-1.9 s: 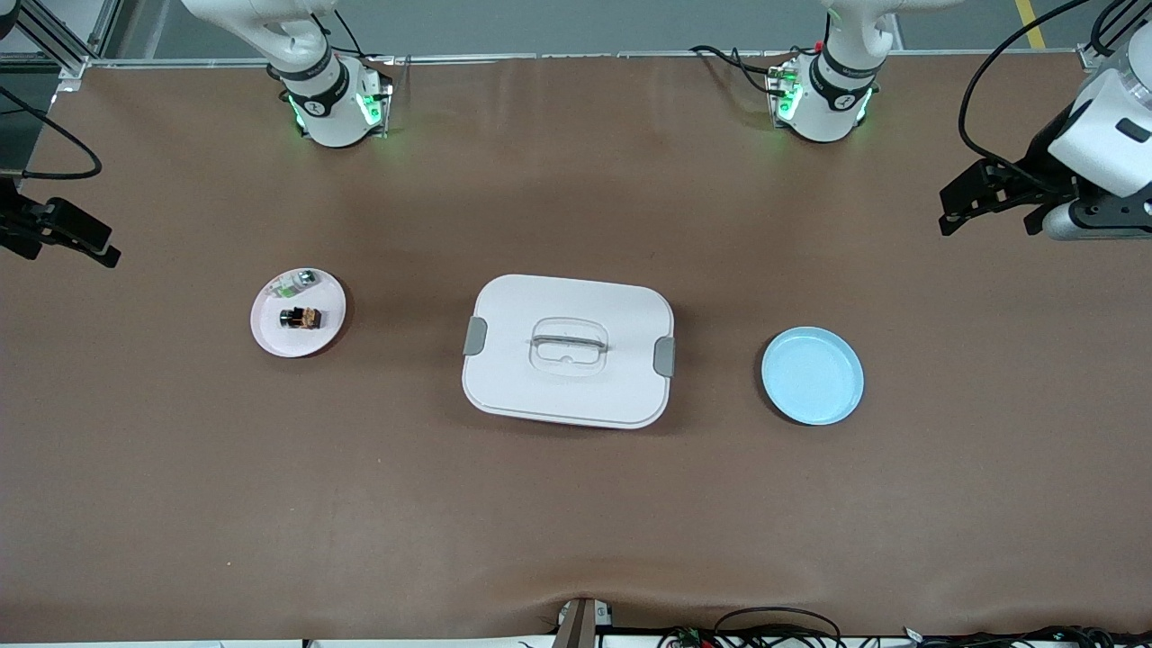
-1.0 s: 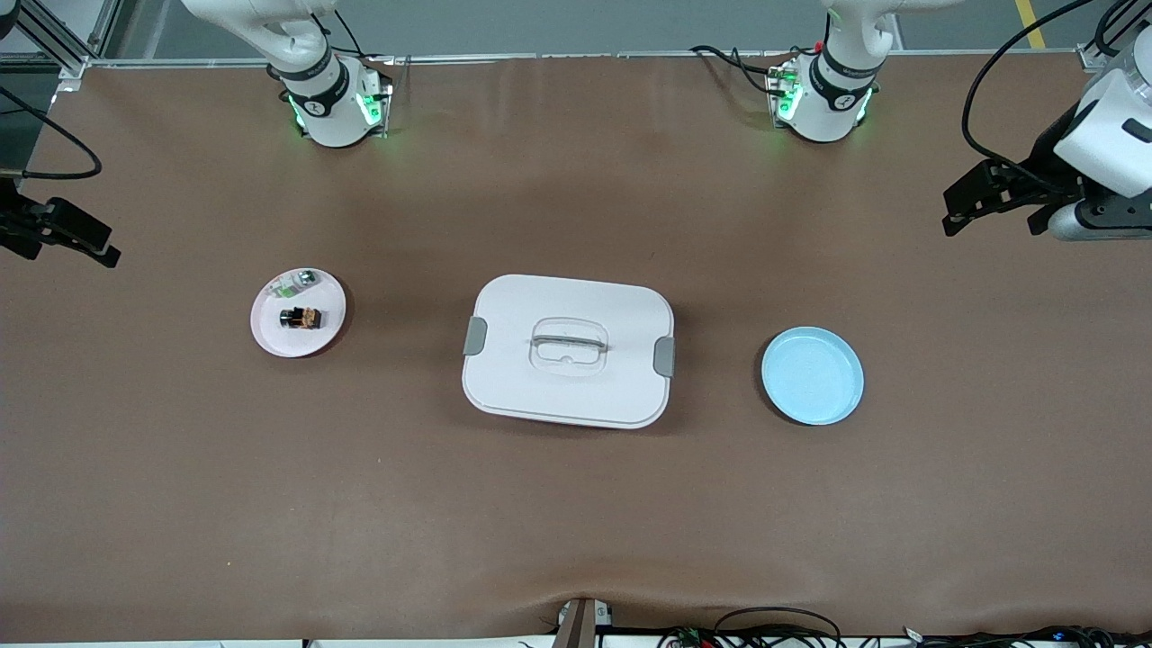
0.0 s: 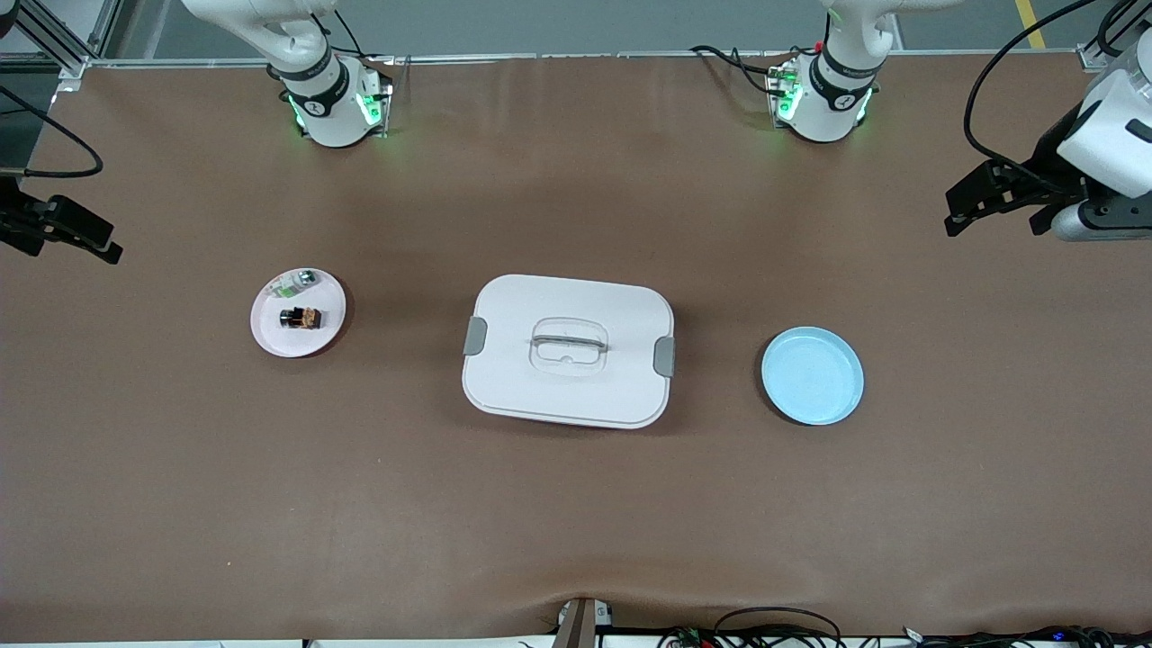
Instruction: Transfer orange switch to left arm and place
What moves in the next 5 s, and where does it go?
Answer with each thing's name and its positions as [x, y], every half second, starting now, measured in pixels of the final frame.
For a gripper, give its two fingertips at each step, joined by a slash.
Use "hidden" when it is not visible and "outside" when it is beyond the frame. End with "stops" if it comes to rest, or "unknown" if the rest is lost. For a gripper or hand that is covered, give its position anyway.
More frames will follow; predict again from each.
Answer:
robot's right gripper: [43, 250]/[116, 257] [39, 238]/[113, 243] [87, 237]/[155, 242] [148, 257]/[206, 262] [189, 266]/[243, 270] [210, 268]/[262, 271] [225, 276]/[275, 275] [236, 288]/[285, 286] [244, 315]/[292, 313] [257, 319]/[303, 317] [263, 323]/[308, 321]

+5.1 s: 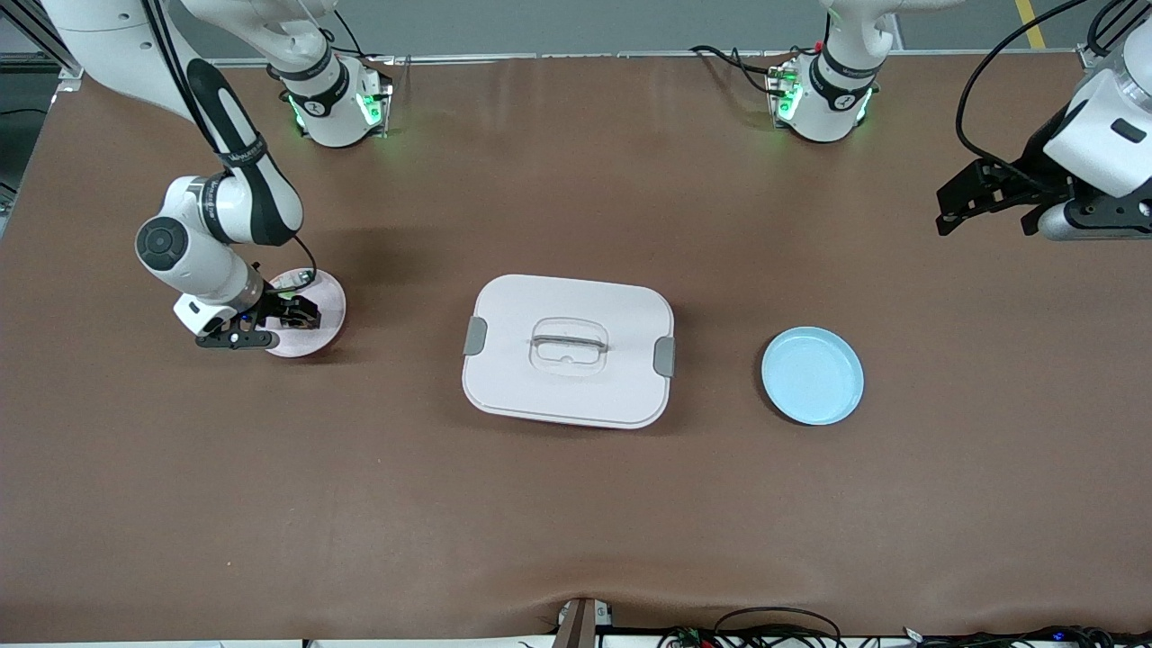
orange and black switch: [301, 319] [301, 319] [301, 319] [301, 319] [301, 319] [301, 319] [301, 319] [297, 301] [302, 277] [318, 250] [361, 227]
robot's left gripper: [943, 229]/[1021, 229] [943, 229]/[1021, 229] [942, 228]/[1020, 228] [939, 228]/[1017, 228] [938, 228]/[1016, 228] [938, 228]/[1016, 228] [938, 228]/[1016, 228] [938, 228]/[1016, 228] [938, 228]/[1016, 229] [927, 246]/[1002, 246] [904, 280]/[972, 280]
robot's right gripper: [263, 323]/[308, 321] [268, 322]/[312, 322] [271, 320]/[315, 321] [276, 319]/[320, 320] [283, 320]/[317, 320] [284, 320]/[317, 320] [284, 321]/[317, 321] [278, 309]/[312, 309] [262, 281]/[301, 283] [283, 245]/[325, 253] [334, 216]/[371, 230]

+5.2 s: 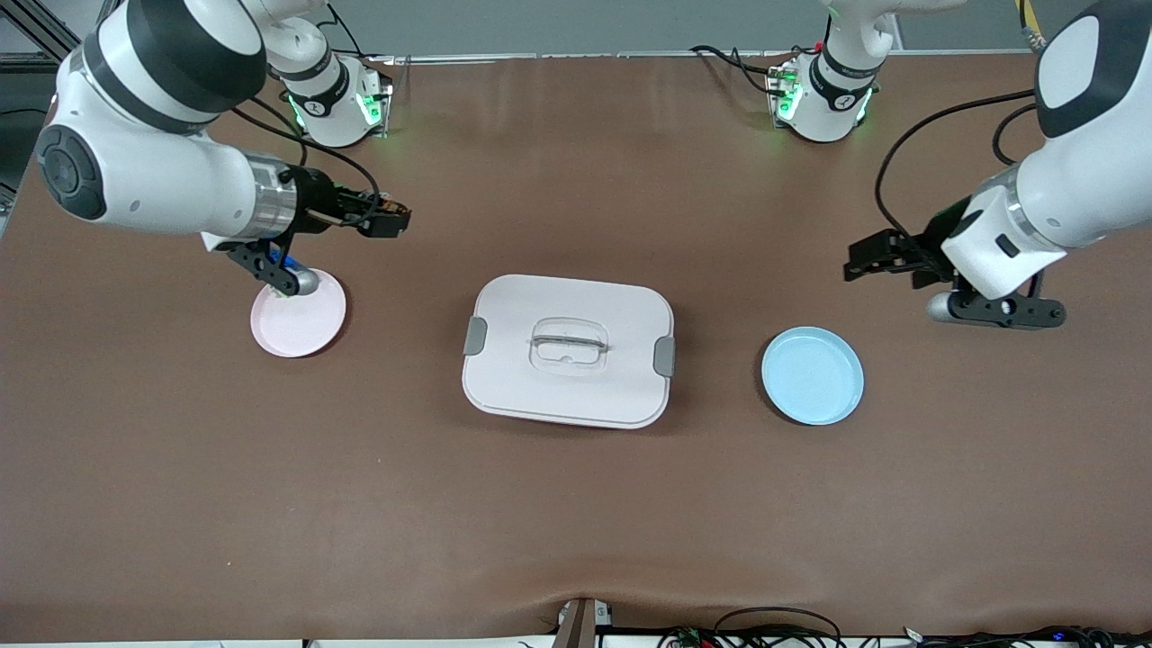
orange and black switch: [392, 218] [440, 220] [507, 239] [543, 248] [569, 254] [573, 254] [579, 258] [585, 263] [606, 279] [689, 325] [767, 346]
robot's left gripper: [852, 274]/[915, 280] [740, 262]/[798, 277] [624, 232]/[683, 245] [575, 225]/[631, 235] [563, 236]/[607, 243] [559, 237]/[594, 242] [558, 245]/[577, 248] [557, 248]/[576, 250] [590, 271]/[610, 274] [670, 311]/[691, 313] [778, 336]/[799, 342]
robot's right gripper: [369, 201]/[405, 220] [426, 202]/[457, 228] [494, 222]/[517, 256] [553, 225]/[571, 265] [567, 222]/[582, 265] [568, 224]/[583, 267] [568, 227]/[583, 270] [567, 229]/[582, 272] [565, 222]/[584, 279] [558, 224]/[577, 282] [446, 215]/[477, 265]

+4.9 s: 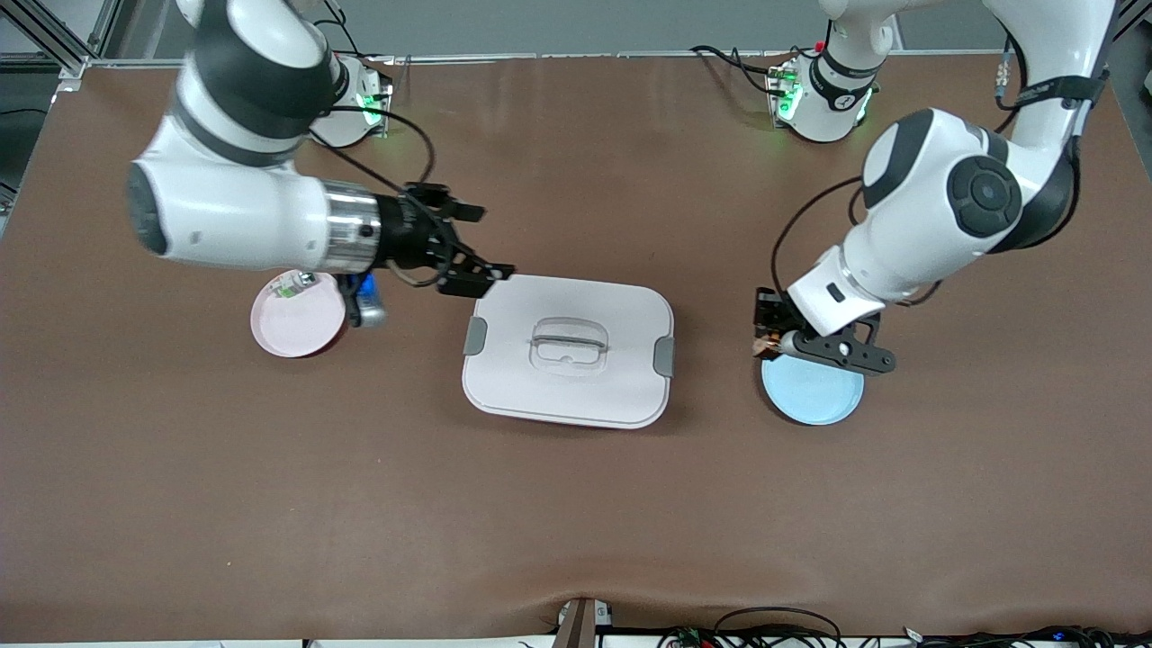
orange and black switch: [767, 346] hidden hidden hidden hidden hidden [810, 380] stops
robot's left gripper: [759, 331]/[779, 337] [810, 343]/[829, 354] [812, 363]/[828, 376] [801, 369]/[813, 384] [803, 368]/[818, 388] [799, 366]/[839, 402] [862, 365]/[925, 387] [943, 329]/[1018, 338] [949, 278]/[1031, 284] [957, 221]/[1035, 223] [957, 222]/[1035, 224]
robot's right gripper: [482, 216]/[510, 269] [379, 219]/[425, 251] [265, 247]/[320, 260] [168, 243]/[229, 249] [135, 229]/[200, 231] [89, 215]/[158, 217] [77, 233]/[147, 236] [42, 231]/[113, 238] [57, 239]/[127, 244] stops

